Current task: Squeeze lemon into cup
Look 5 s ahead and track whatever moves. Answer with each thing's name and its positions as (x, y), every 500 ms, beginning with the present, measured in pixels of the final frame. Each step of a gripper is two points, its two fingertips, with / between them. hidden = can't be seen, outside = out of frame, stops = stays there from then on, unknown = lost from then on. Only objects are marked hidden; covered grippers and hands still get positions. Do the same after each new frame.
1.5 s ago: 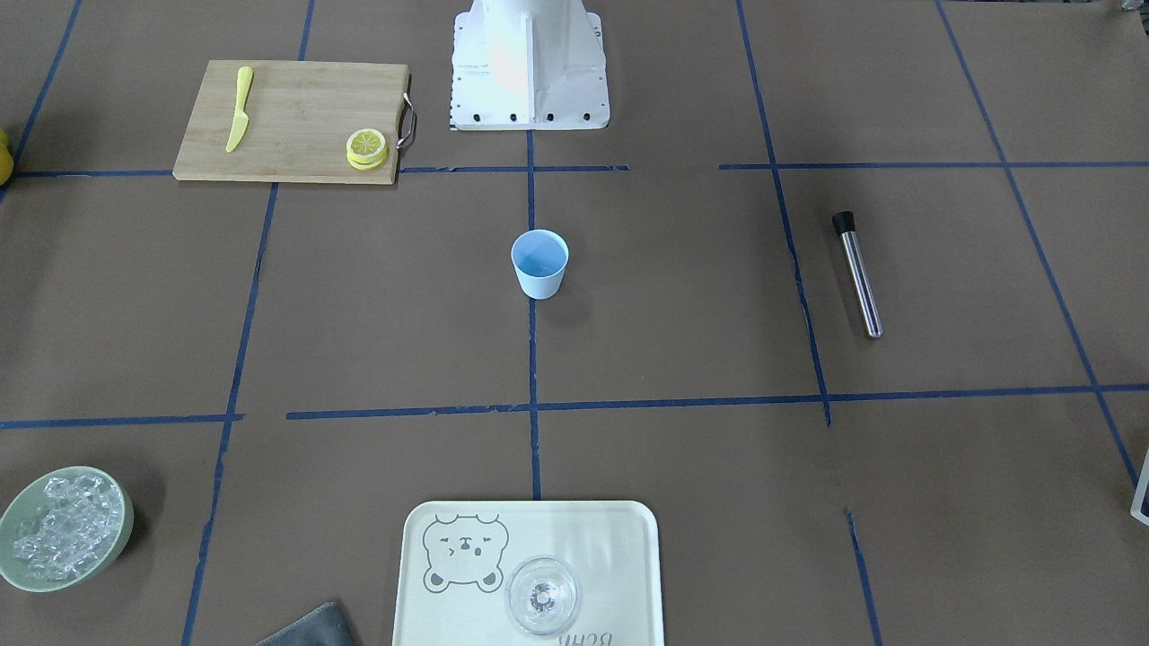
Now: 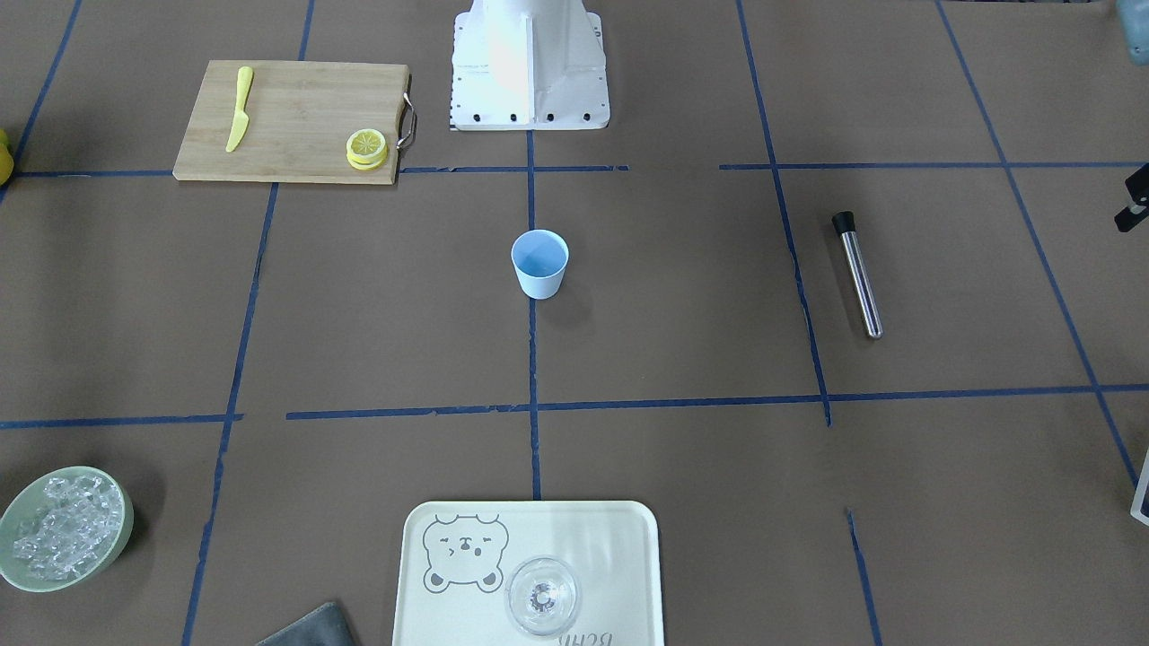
robot's left gripper: outside/(1120, 227) outside/(1076, 240) (1129, 264)/(1053, 247) (1100, 270)/(1027, 252) (1086, 277)/(1014, 259) (1086, 290)/(1015, 271) stops
robot's right gripper: outside (125, 211)/(55, 217) (280, 183)/(217, 187) (339, 155)/(279, 159) (397, 148)/(339, 150) (409, 148)/(352, 151) (393, 154)/(336, 154) (390, 154)/(333, 155) (392, 155)/(336, 155) (390, 153)/(343, 154) (386, 153)/(347, 154)

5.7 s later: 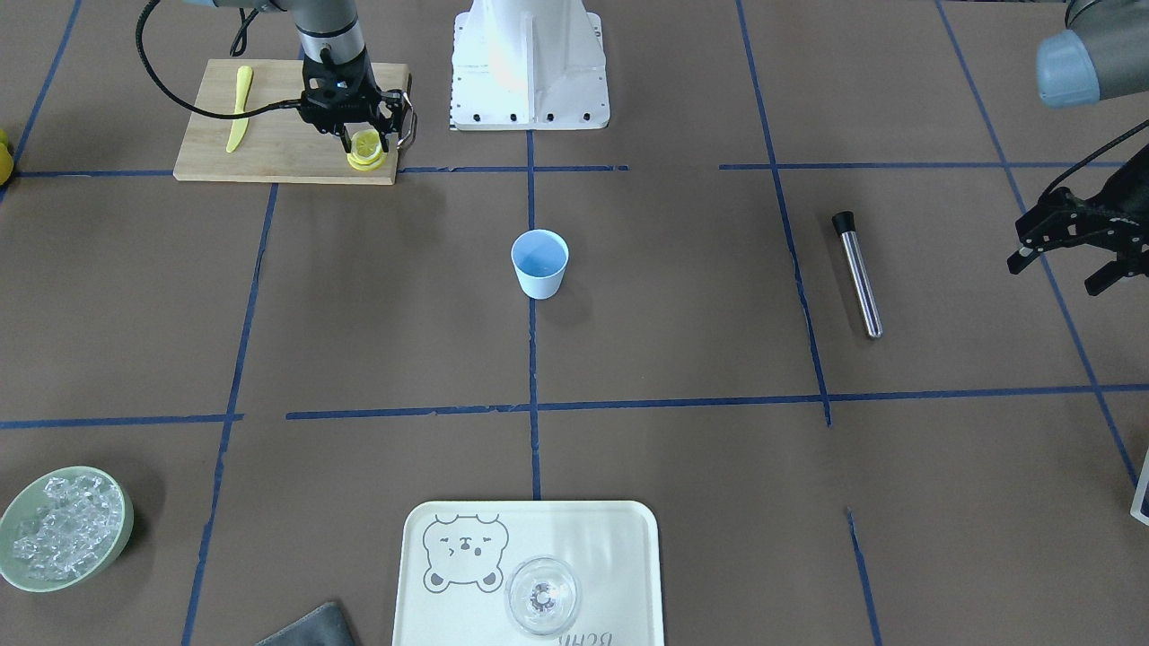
yellow lemon slice: (364, 142) (363, 139) (378, 151) (395, 165) (431, 185) (492, 212) (511, 228) (530, 244) (539, 256) (539, 264) (539, 273)
robot's right gripper: (384, 150)/(349, 151) (382, 147)/(348, 148) (381, 149)/(346, 150) (396, 158)/(360, 159) (459, 192)/(422, 193) (515, 218)/(477, 218) (535, 240)/(497, 240) (557, 256)/(518, 256) (559, 257)/(519, 258) (562, 256)/(513, 256) (561, 242)/(496, 243)

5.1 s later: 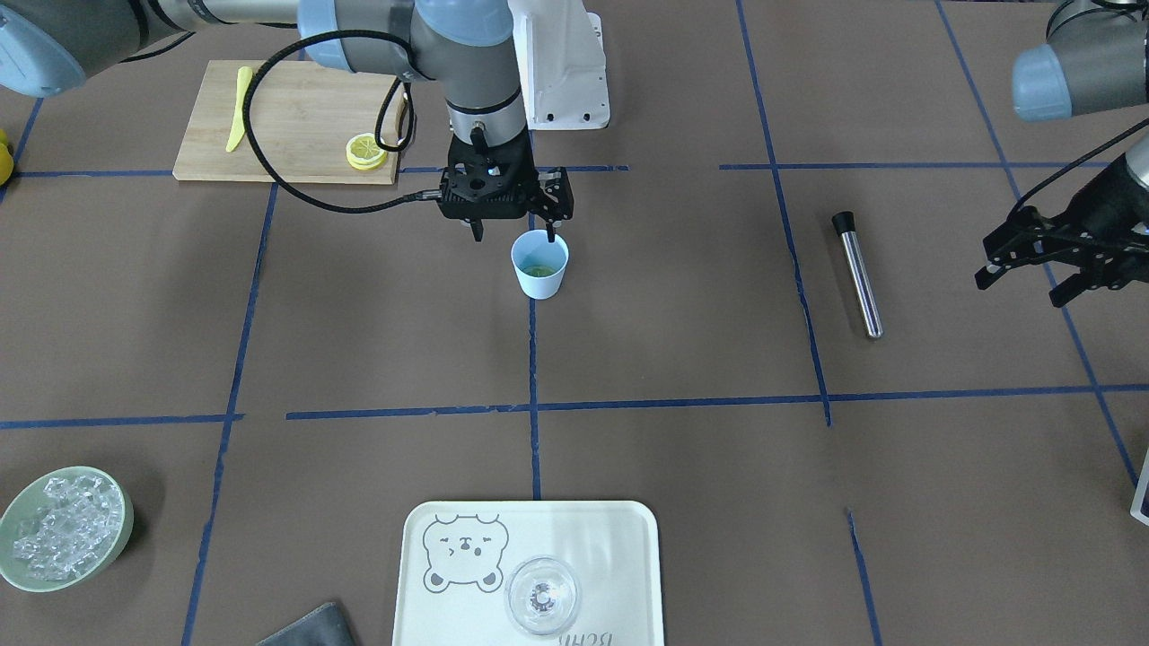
steel muddler with black tip: (858, 273) (858, 273) (858, 273) (858, 273) (858, 273) (858, 273) (859, 273) (859, 273) (865, 276) (886, 288) (896, 304)
robot's left gripper: (1055, 300)/(984, 283) (954, 309)/(889, 300) (932, 293)/(870, 290) (895, 280)/(836, 279) (891, 283)/(833, 283) (891, 293)/(834, 292) (891, 296)/(836, 295) (885, 296)/(840, 295) (868, 297)/(852, 296) (887, 304)/(868, 303) (920, 331)/(897, 331)
robot's right gripper: (548, 240)/(482, 239) (438, 261)/(365, 264) (274, 303)/(190, 314) (115, 312)/(20, 330) (83, 309)/outside (84, 310)/outside (84, 309)/outside (85, 309)/outside (86, 308)/outside (78, 308)/outside (74, 303)/outside

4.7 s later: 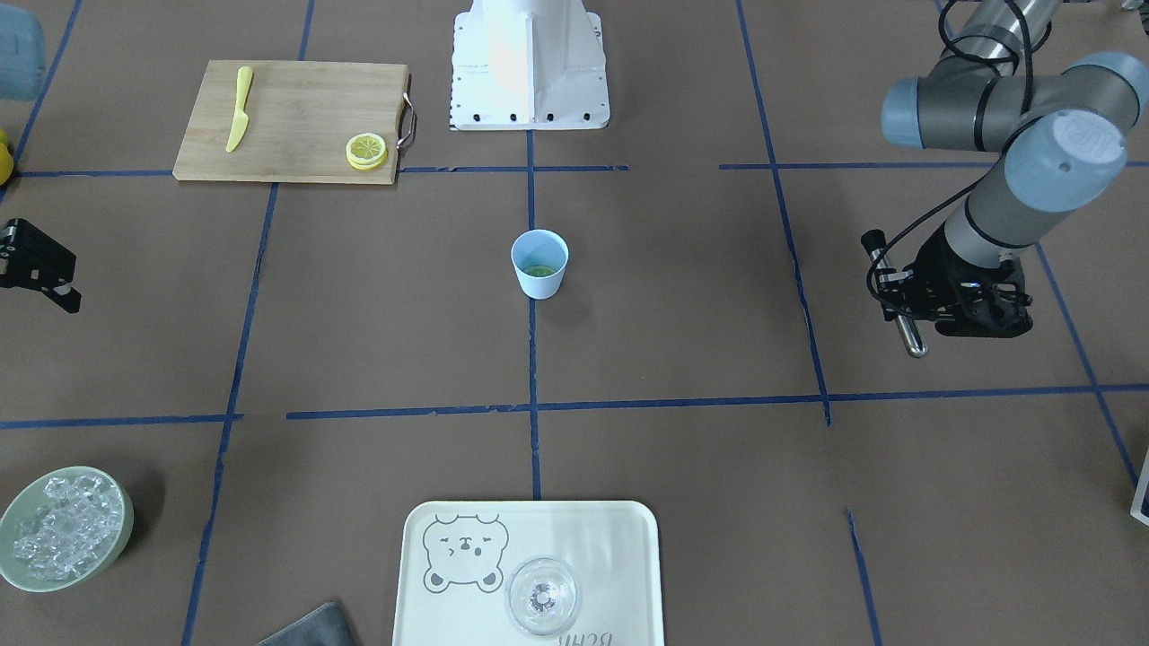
steel muddler with black tip: (894, 293) (898, 312) (860, 302) (796, 273) (735, 244) (701, 218) (652, 201) (618, 191) (586, 183) (565, 183) (558, 196)
robot's left gripper: (907, 315)/(887, 314) (916, 337)/(893, 338) (910, 322)/(881, 321) (805, 292)/(774, 287) (752, 260)/(722, 249) (719, 235)/(689, 221) (668, 214)/(639, 201) (630, 188)/(603, 175) (589, 188)/(565, 178) (579, 192)/(555, 184) (574, 204)/(550, 197)
robot's right gripper: (75, 306)/outside (75, 301)/outside (78, 292)/outside outside outside outside outside outside stops

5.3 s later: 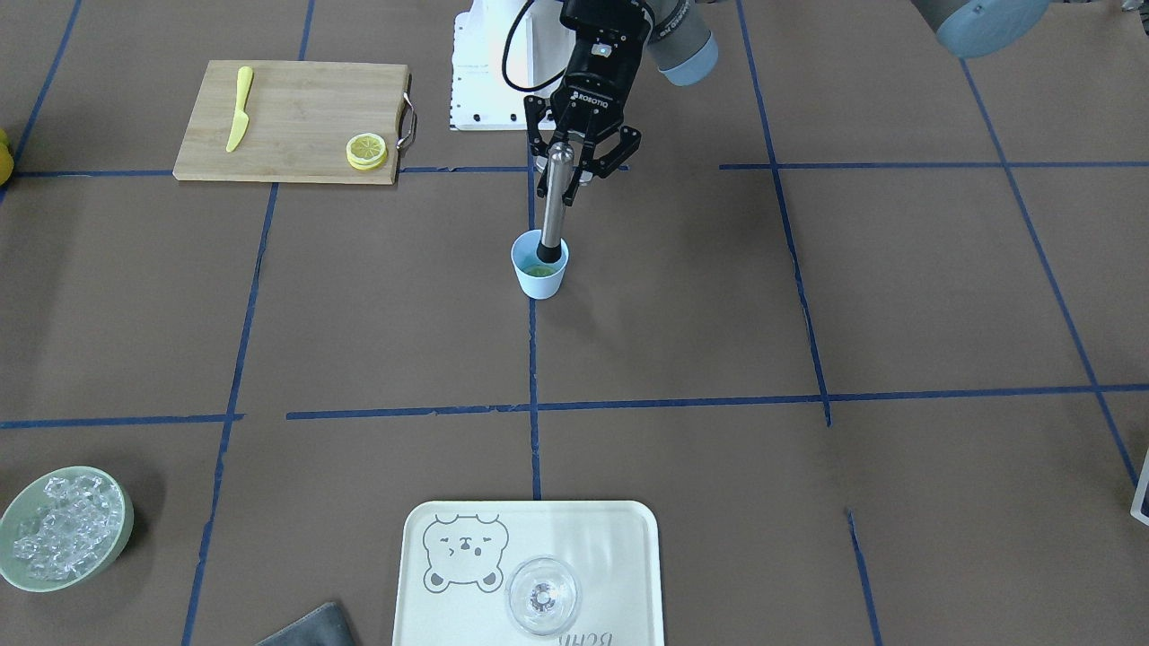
steel muddler with black tip: (555, 203) (548, 208) (542, 213) (539, 218) (540, 222) (535, 204) (539, 174) (554, 163) (583, 191) (617, 216) (658, 225)
robot's left gripper: (567, 204)/(544, 197) (555, 214)/(533, 206) (548, 211)/(527, 203) (549, 221)/(529, 214) (549, 224)/(529, 217) (545, 211)/(524, 203) (541, 166)/(518, 157) (568, 159)/(543, 151) (586, 190)/(560, 180) (611, 222)/(587, 211) (671, 223)/(648, 209)

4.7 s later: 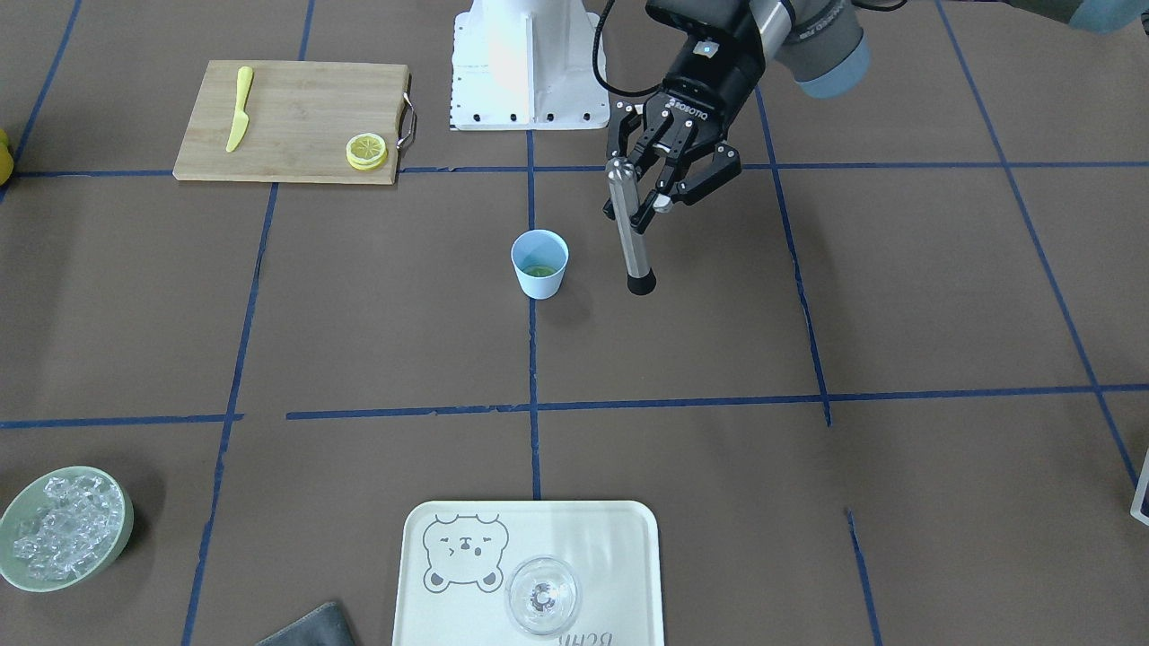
steel muddler with black tip: (630, 226) (676, 224) (722, 223) (768, 221) (813, 238) (857, 256) (897, 273) (919, 282) (936, 289) stops
robot's left gripper: (634, 230)/(611, 218) (690, 217)/(666, 203) (712, 227)/(690, 216) (770, 247)/(747, 240) (832, 277)/(810, 274) (895, 296)/(873, 294) (906, 297)/(885, 297) (936, 308)/(915, 309) (951, 309)/(931, 310) stops

